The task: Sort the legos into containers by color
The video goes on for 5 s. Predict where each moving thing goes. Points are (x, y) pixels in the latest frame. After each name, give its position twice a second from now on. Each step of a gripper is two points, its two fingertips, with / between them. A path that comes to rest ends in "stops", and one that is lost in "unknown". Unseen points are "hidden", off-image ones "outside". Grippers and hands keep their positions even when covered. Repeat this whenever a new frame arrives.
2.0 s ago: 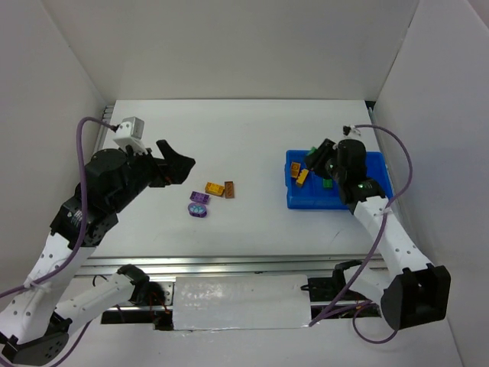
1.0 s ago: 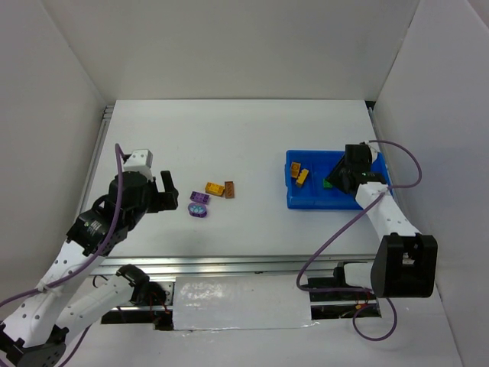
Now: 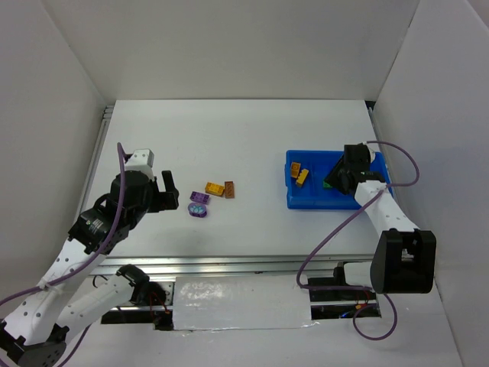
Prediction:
robot's left gripper: (149, 193)/(178, 191) (149, 193)/(178, 191) (150, 193)/(179, 192) (164, 197)/(191, 196) (179, 186)/(205, 179) (148, 202)/(172, 186) (123, 198)/(151, 185) stops
robot's right gripper: (328, 180)/(336, 186) (326, 182)/(334, 188) (316, 175)/(335, 188) (296, 165)/(319, 175) (262, 180)/(283, 180) (206, 192)/(229, 184) (186, 213)/(204, 200) (186, 219)/(202, 207) (189, 215)/(199, 208) (194, 217)/(204, 210) (267, 161)/(279, 161)

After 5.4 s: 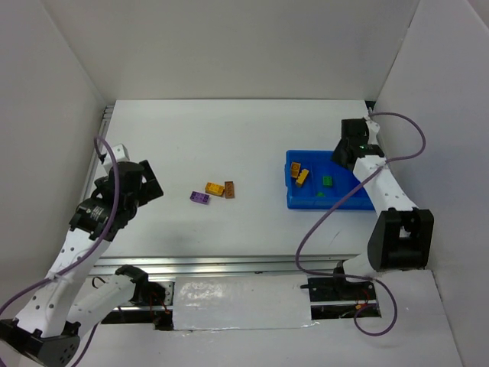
purple lego brick: (199, 197) (199, 197) (199, 197) (199, 197) (199, 197) (200, 198) (200, 200) (205, 198) (225, 192) (233, 189) (293, 173)
robot's left gripper: (126, 196)/(155, 184) (131, 194)/(160, 184) (134, 194)/(163, 185) (165, 202)/(189, 191) (178, 201)/(195, 181) (185, 208)/(198, 190) (190, 204)/(196, 195) (196, 196)/(204, 187) (223, 191)/(232, 183) (228, 187)/(237, 180) (196, 169)/(217, 151)
robot's right gripper: (338, 159)/(349, 165) (344, 170)/(354, 177) (337, 167)/(358, 180) (294, 155)/(319, 163) (280, 168)/(304, 171) (279, 170)/(304, 171) (279, 172)/(303, 173) (254, 193)/(273, 191) (228, 195)/(245, 192) (233, 193)/(238, 192) (277, 176)/(283, 178)

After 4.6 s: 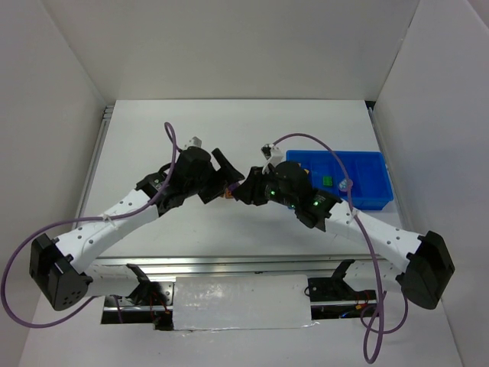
purple lego brick: (235, 188) (314, 167) hidden hidden (348, 183) hidden hidden hidden hidden hidden hidden
yellow lego with black stripes: hidden (215, 188) (215, 188) (215, 188) (215, 188) (215, 188) (215, 188) (215, 188) (215, 188) (216, 187) (253, 181)
brown lego plate: hidden (214, 192) (214, 192) (214, 192) (214, 192) (214, 192) (214, 192) (214, 192) (214, 192) (216, 191) (258, 184)
robot's left gripper: (223, 191)/(242, 176) (186, 167)/(208, 150) (186, 183)/(211, 173) (189, 187)/(215, 179) (190, 186)/(217, 182) (202, 184)/(224, 184) (205, 184)/(228, 185) (203, 187)/(226, 189) (205, 188)/(224, 189) (208, 185)/(228, 186) (246, 177)/(258, 186)
robot's right gripper: (233, 191)/(239, 190) (311, 172)/(317, 175) (352, 178)/(358, 183) (345, 172)/(358, 186) (333, 157)/(352, 174) (312, 163)/(333, 175) (309, 165)/(330, 176) (309, 165)/(330, 175) (308, 166)/(329, 176) (296, 170)/(316, 177) (283, 174)/(297, 174)

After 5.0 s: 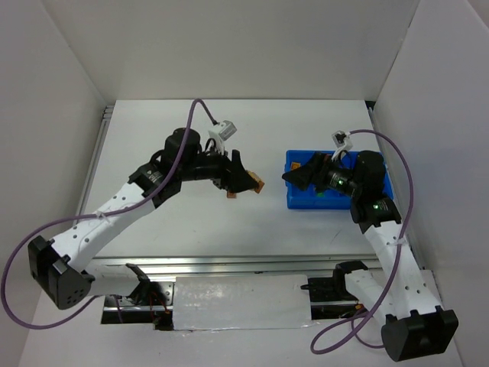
yellow lego with black stripes: (254, 180) (258, 192) (253, 197) (251, 197) (250, 199) stops
brown lego plate: (258, 184) (264, 196) (260, 200) (258, 199) (258, 200) stops
robot's left gripper: (245, 176)/(257, 184) (255, 184)/(261, 202) (252, 188)/(255, 211) (251, 186)/(253, 212) (251, 187)/(252, 214) (251, 188)/(251, 216) stops
robot's right gripper: (283, 174)/(298, 174) (267, 179)/(272, 183) (260, 187)/(256, 194) (254, 199)/(250, 202) (254, 198)/(251, 200) (255, 198)/(251, 200) (257, 195)/(254, 197) stops

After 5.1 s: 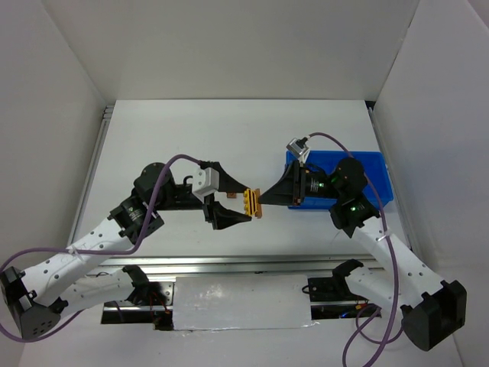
yellow lego with black stripes: (250, 203) (246, 195) (236, 173) (224, 156) (205, 163) stops
brown lego plate: (258, 203) (273, 195) (322, 171) (366, 154) (377, 166) (374, 170) (374, 169) (374, 168) (373, 168) (369, 172) (367, 177)
robot's left gripper: (250, 191)/(251, 218) (249, 189)/(251, 216) (244, 177)/(253, 197) (208, 157)/(227, 162) (196, 164)/(217, 169) stops
robot's right gripper: (258, 197)/(257, 198) (264, 190)/(265, 190) (329, 159)/(334, 164) (376, 149)/(383, 157) (384, 161)/(390, 169) (381, 163)/(387, 171) (382, 162)/(388, 171) (381, 161)/(387, 170) (379, 162)/(385, 170) (375, 166)/(381, 174) (369, 172)/(376, 179)

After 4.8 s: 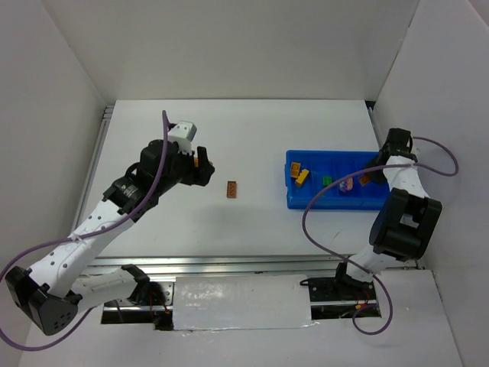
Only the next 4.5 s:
yellow lego with black stripes: (202, 163) (203, 166) (203, 167) (204, 167) (223, 177) (234, 181) (236, 188) (237, 194) (239, 188) (294, 162)
brown lego plate: (365, 179) (372, 172) (371, 175) (368, 180) (368, 181) hidden (368, 181) (368, 181) (368, 181) hidden
robot's left gripper: (193, 164)/(214, 168) (194, 165)/(215, 171) (193, 166)/(215, 172) (193, 166)/(215, 172) (214, 173)/(231, 184) (231, 176)/(239, 196) (233, 183)/(241, 204) (232, 183)/(240, 204) (223, 172)/(237, 198) (187, 152)/(215, 161)
robot's right gripper: (368, 173)/(375, 180) (375, 165)/(382, 171) (372, 171)/(379, 177) (368, 167)/(383, 178) (315, 133)/(337, 141) (262, 156)/(275, 159) (236, 177)/(249, 178) (228, 191)/(234, 191) (229, 186)/(235, 186) (294, 152)/(302, 153)

